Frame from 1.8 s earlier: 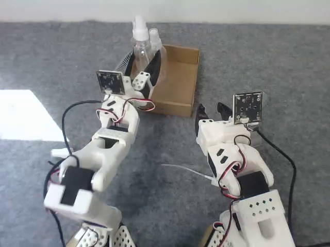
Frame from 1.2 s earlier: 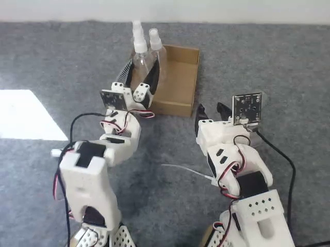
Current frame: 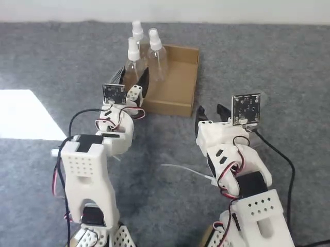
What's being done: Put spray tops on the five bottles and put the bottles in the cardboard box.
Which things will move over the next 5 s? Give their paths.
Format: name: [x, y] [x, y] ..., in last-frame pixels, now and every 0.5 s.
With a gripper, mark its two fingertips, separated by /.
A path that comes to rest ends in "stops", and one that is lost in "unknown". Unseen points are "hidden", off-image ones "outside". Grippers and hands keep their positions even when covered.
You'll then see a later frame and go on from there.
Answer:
left gripper: [125, 66]/[148, 67] [125, 66]/[150, 67] [123, 65]/[152, 68] [118, 66]/[150, 69] [111, 69]/[144, 70] [95, 72]/[129, 69] [81, 85]/[103, 79] [73, 98]/[85, 93] [66, 108]/[77, 104] [59, 118]/[69, 114] [56, 122]/[65, 119]
right gripper: [200, 105]/[218, 104] [200, 105]/[218, 104] [200, 105]/[218, 104] [200, 105]/[218, 104] [200, 105]/[218, 104] [200, 105]/[218, 104] [201, 107]/[219, 105] [207, 115]/[225, 111] [215, 128]/[232, 121] [224, 141]/[239, 131] [227, 154]/[243, 139]

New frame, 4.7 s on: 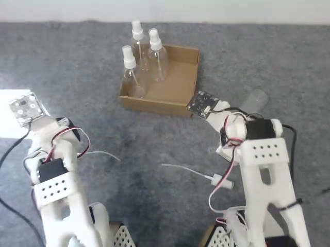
right gripper: [227, 146]/[242, 135] [228, 159]/[243, 142] [225, 160]/[243, 140] [224, 162]/[243, 141] [224, 164]/[243, 142] [224, 166]/[243, 142] [221, 166]/[241, 140] [219, 150]/[239, 135] [217, 152]/[238, 136] [213, 156]/[235, 137] [217, 141]/[236, 127]

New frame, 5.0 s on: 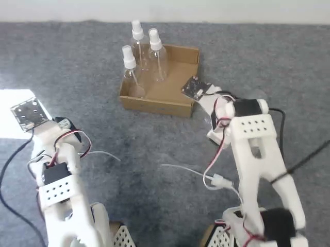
clear plastic bottle: hidden [190, 135] [185, 136] [186, 140] [182, 139] [181, 139] [181, 139] [179, 141] [177, 142] stops
white spray top with tube: [75, 153] [75, 153] [75, 153] [75, 153] [75, 153] [75, 153] [75, 152] [71, 148] [67, 143] [64, 135] [66, 113]
left gripper: [53, 121]/[62, 118] [56, 126]/[67, 123] [56, 128]/[69, 124] [57, 134]/[71, 128] [54, 140]/[69, 132] [52, 152]/[66, 140] [59, 156]/[76, 143] [56, 148]/[70, 137] [54, 141]/[64, 132] [51, 130]/[60, 122] [50, 106]/[64, 98]
right gripper: [217, 141]/[236, 127] [174, 139]/[193, 122] [168, 141]/[189, 124] [169, 145]/[193, 129] [167, 140]/[192, 129] [166, 139]/[191, 128] [165, 140]/[190, 128] [164, 142]/[188, 130] [162, 144]/[186, 131] [161, 146]/[185, 131] [160, 143]/[184, 129]

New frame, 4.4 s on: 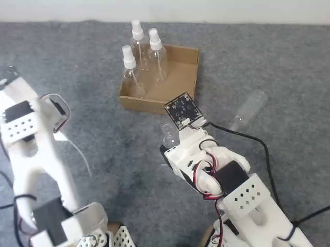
clear plastic bottle: [175, 144] [175, 142] [175, 141] [175, 140] [174, 146] [172, 147] [171, 148] [171, 149] [170, 150] [170, 150] [174, 148]
white spray top with tube: [64, 139] [65, 118] [67, 96] [69, 76] [78, 79] [96, 86] [114, 93] [132, 100] [151, 107] [154, 121] [162, 129]
left gripper: [52, 135]/[59, 127] [50, 111]/[63, 103] [49, 87]/[67, 78] [52, 66]/[71, 56] [58, 73]/[78, 59] [79, 80]/[101, 66] [99, 85]/[120, 75] [119, 90]/[140, 84] [140, 96]/[159, 93] [145, 109]/[162, 109] [154, 119]/[176, 124]
right gripper: [161, 146]/[185, 132] [160, 144]/[184, 130] [160, 141]/[184, 128] [159, 140]/[184, 127] [156, 146]/[179, 129] [153, 146]/[175, 128] [152, 147]/[173, 130] [151, 148]/[172, 131] [150, 149]/[171, 132] [152, 151]/[171, 133] [155, 152]/[174, 131]

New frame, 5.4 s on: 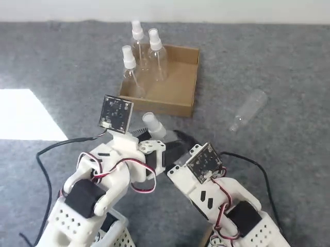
clear plastic bottle: [173, 147] [173, 147] [173, 147] [174, 144] [185, 131] [195, 105] [193, 78] [186, 62] [186, 58] [188, 59] [187, 67]
white spray top with tube: [159, 132] [159, 132] [159, 132] [162, 129] [176, 115] [191, 87] [191, 58] [184, 44] [186, 42] [190, 44] [188, 52]
left gripper: [150, 129]/[188, 142] [143, 122]/[185, 134] [131, 113]/[177, 124] [96, 104]/[143, 100] [69, 105]/[111, 84] [68, 105]/[107, 83] stops
right gripper: [154, 150]/[174, 130] [154, 150]/[174, 130] [154, 149]/[174, 129] [155, 142]/[176, 125] [165, 125]/[189, 109] [175, 94]/[203, 81] [175, 66]/[203, 58] [170, 53]/[196, 47] [173, 48]/[197, 46] [176, 49]/[199, 47] [176, 58]/[198, 55]

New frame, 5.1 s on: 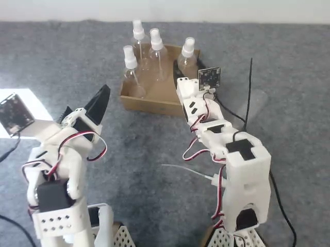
right gripper: [175, 60]/[198, 58] [176, 62]/[198, 60] [177, 62]/[200, 59] [178, 62]/[202, 58] [179, 63]/[204, 58] [179, 65]/[205, 60] [177, 68]/[206, 61] [174, 72]/[205, 64] [173, 74]/[201, 66] [176, 75]/[193, 69] [188, 86]/[197, 83]

